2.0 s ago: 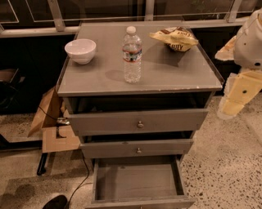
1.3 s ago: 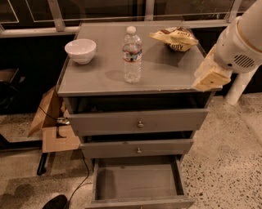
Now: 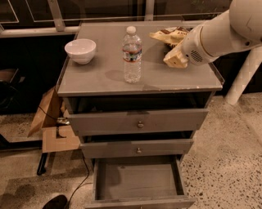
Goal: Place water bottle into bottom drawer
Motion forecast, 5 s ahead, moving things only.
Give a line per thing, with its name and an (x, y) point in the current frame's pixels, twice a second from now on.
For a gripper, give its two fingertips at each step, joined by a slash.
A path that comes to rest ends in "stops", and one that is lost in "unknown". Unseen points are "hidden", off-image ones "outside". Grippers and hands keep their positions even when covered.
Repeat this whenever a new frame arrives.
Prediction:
clear plastic water bottle: (132, 56) (132, 56) (132, 56) (132, 56) (132, 56) (132, 56) (132, 56) (131, 56) (129, 55) (128, 54) (127, 53)
robot gripper with yellow fingers: (167, 65)/(165, 60) (163, 67)/(160, 61) (154, 69)/(159, 56) (143, 72)/(157, 50) (135, 72)/(154, 46) (127, 71)/(147, 42) (118, 67)/(134, 40) (116, 64)/(131, 40) (115, 61)/(128, 40) (115, 58)/(126, 40) (115, 55)/(124, 40)

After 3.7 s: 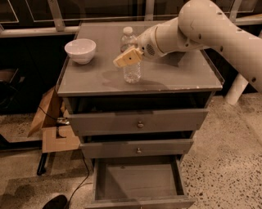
clear plastic water bottle: (130, 56) (129, 55) (128, 53) (129, 51) (133, 45) (143, 64) (153, 83) (155, 94) (156, 108) (158, 121) (159, 134)
robot gripper with yellow fingers: (115, 63)/(129, 40) (115, 60)/(128, 40) (115, 57)/(126, 40) (116, 54)/(126, 37) (118, 49)/(132, 29) (128, 68)/(140, 48) (137, 87)/(149, 67) (139, 97)/(153, 79) (143, 109)/(156, 93) (146, 123)/(158, 108) (148, 136)/(159, 121)

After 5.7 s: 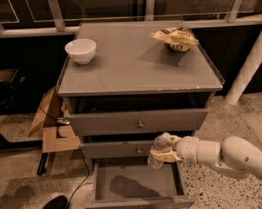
clear plastic water bottle: (160, 151) (159, 158) (158, 165) (156, 170) (157, 171) (153, 172) (150, 173) (149, 175) stops
robot gripper with yellow fingers: (151, 153)/(161, 139) (150, 161)/(159, 147) (149, 170)/(157, 155) (149, 175)/(156, 161) (149, 176)/(156, 161) (147, 177)/(151, 163) (145, 178)/(146, 165) (144, 180)/(145, 167) stops

